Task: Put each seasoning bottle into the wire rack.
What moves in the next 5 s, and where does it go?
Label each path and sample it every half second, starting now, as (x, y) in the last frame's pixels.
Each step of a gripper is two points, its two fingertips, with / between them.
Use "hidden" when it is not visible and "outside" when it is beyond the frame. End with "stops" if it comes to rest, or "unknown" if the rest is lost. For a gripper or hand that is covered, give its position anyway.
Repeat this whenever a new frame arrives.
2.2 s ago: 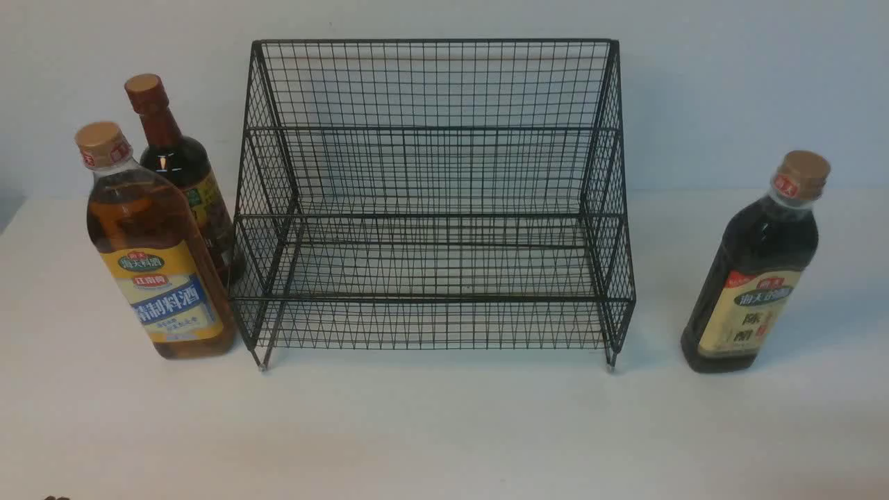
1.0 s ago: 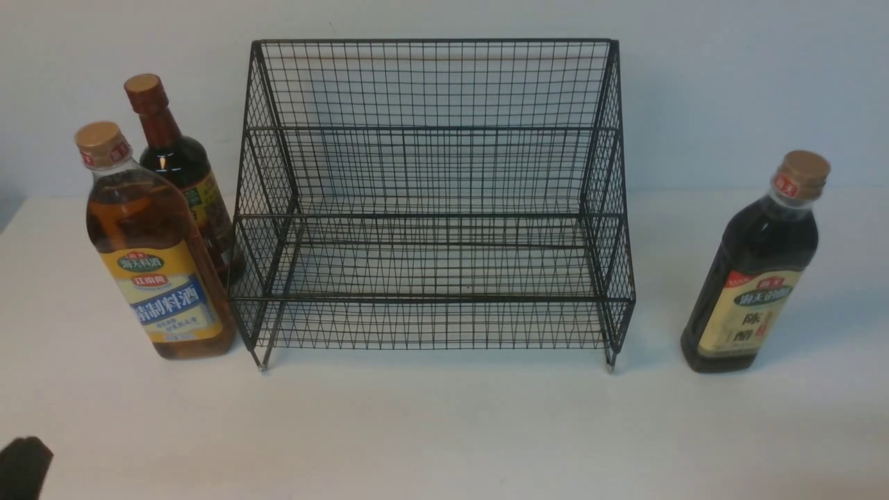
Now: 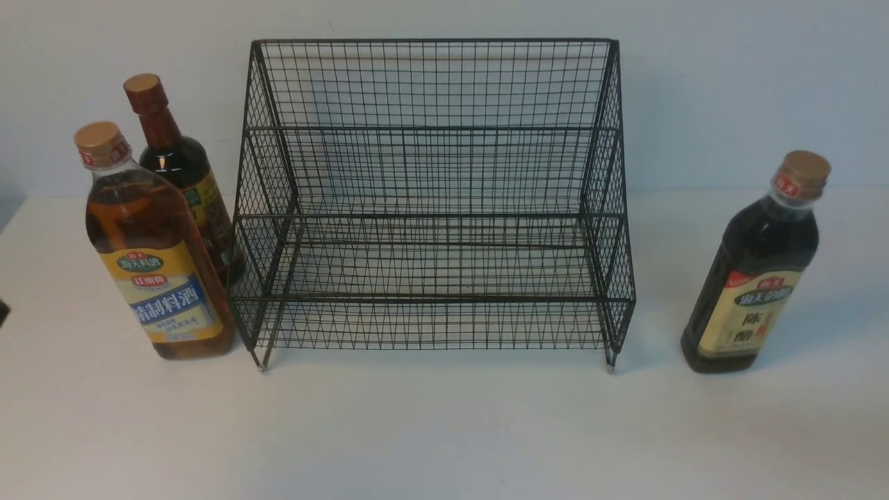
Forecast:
amber cooking wine bottle: (157, 247) (157, 247) (156, 248) (144, 247) (115, 239) (132, 203) (221, 157) (281, 169) (297, 197) (310, 219) (317, 219)
robot's left gripper: outside (50, 167)/(90, 168) (70, 141)/(151, 140) (103, 148)/(150, 144) (94, 143)/(137, 144) (3, 15)/(56, 14) outside outside (274, 101)/(310, 102) (278, 111)/(315, 112) (266, 94)/(322, 98)

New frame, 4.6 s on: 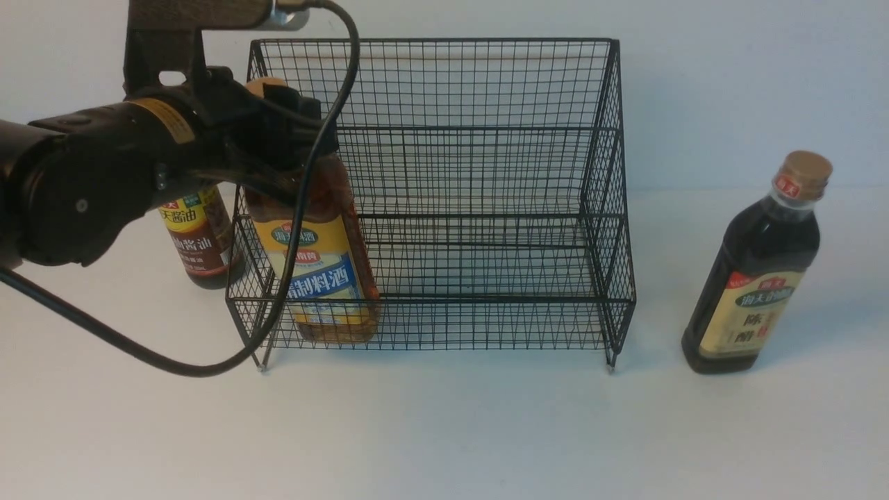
robot's left gripper: (279, 111)/(316, 112) (251, 75)/(318, 81) (149, 23)/(170, 27) (55, 150)/(55, 150) outside outside (63, 131)/(66, 131) outside (54, 63)/(54, 63) (123, 60)/(123, 60) (139, 60)/(139, 60)
robot's right gripper: outside outside outside outside (859, 173)/(860, 174) (860, 173)/(861, 173) (837, 191)/(838, 191) (831, 198)/(831, 198) (833, 215)/(833, 214) outside outside

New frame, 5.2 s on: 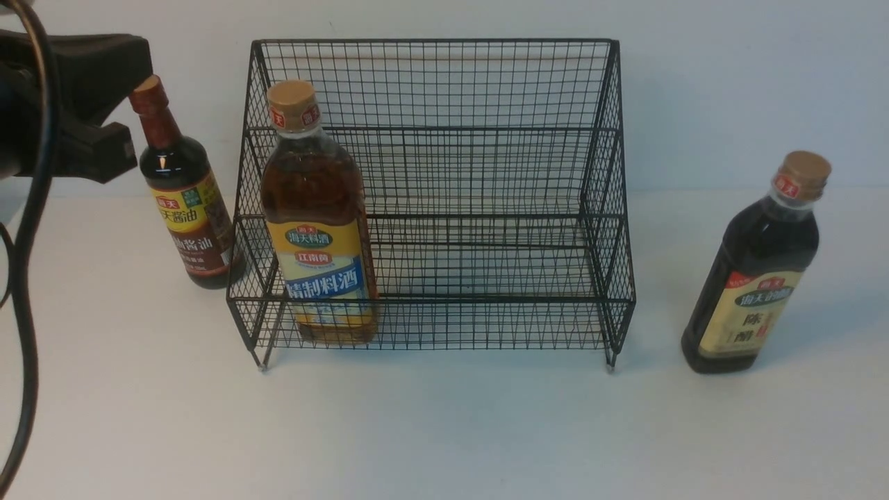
red-necked soy sauce bottle: (185, 192) (185, 192) (185, 192) (185, 192) (185, 192) (185, 192) (185, 192) (176, 196) (161, 203) (138, 113) (156, 37)
robot's left gripper: (139, 60)/(139, 60) (122, 41)/(122, 41) outside outside (15, 100)/(35, 100) (77, 84)/(137, 81) (123, 102)/(176, 101) (142, 114)/(184, 113) (138, 113)/(166, 114) outside outside

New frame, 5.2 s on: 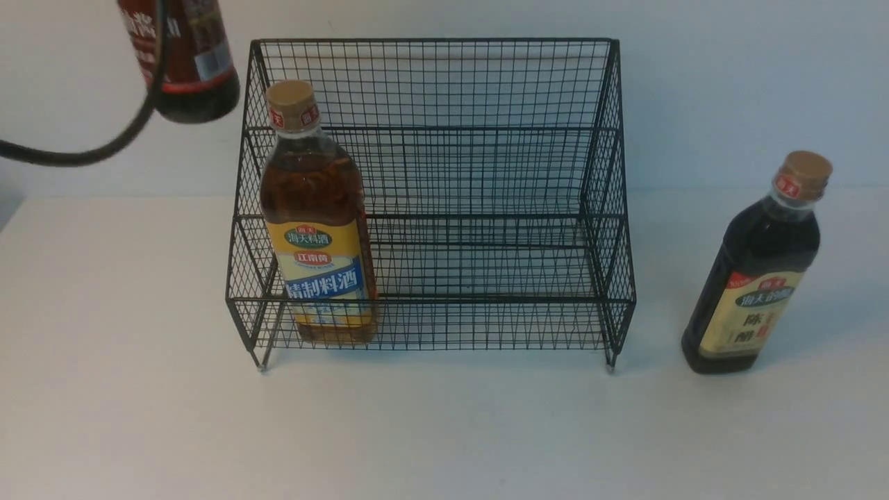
red-necked soy sauce bottle: (164, 7) (217, 40) (271, 72) (284, 98) (291, 122) (296, 149) (301, 166) (305, 169) stops
robot's left gripper: outside outside outside outside (281, 37)/(312, 39) (288, 89)/(317, 92) (287, 98)/(316, 99) (267, 75)/(321, 76) outside outside outside

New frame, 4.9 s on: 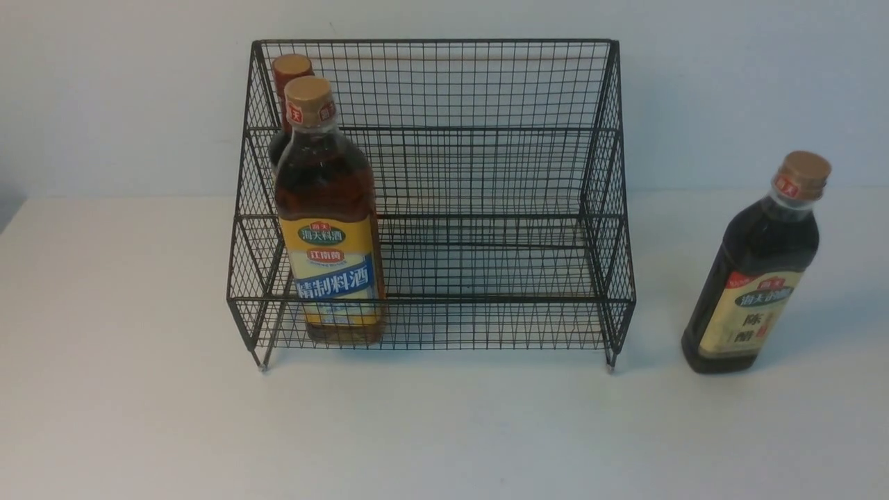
robot's right gripper: outside outside outside outside outside outside outside outside (839, 187)/(883, 181) (742, 188)/(820, 177) (752, 180)/(792, 173)

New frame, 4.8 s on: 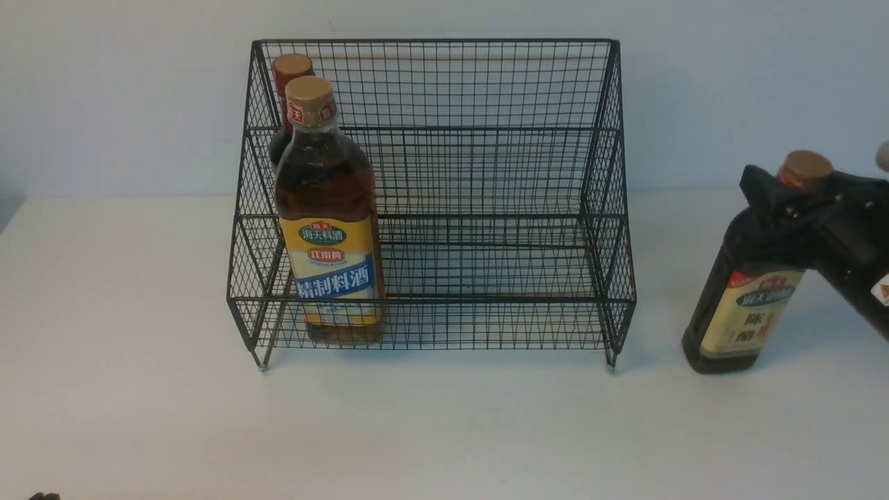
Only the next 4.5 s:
dark vinegar bottle: (756, 269) (786, 257) (697, 139) (627, 149) (610, 176) (599, 213) (581, 224) (571, 227) stops
robot's right gripper: (750, 182)/(792, 176) (780, 151)/(823, 143) outside (629, 5)/(668, 8) (600, 64)/(637, 61) (588, 116)/(624, 111) (558, 107)/(611, 100) (569, 47)/(636, 40) outside outside

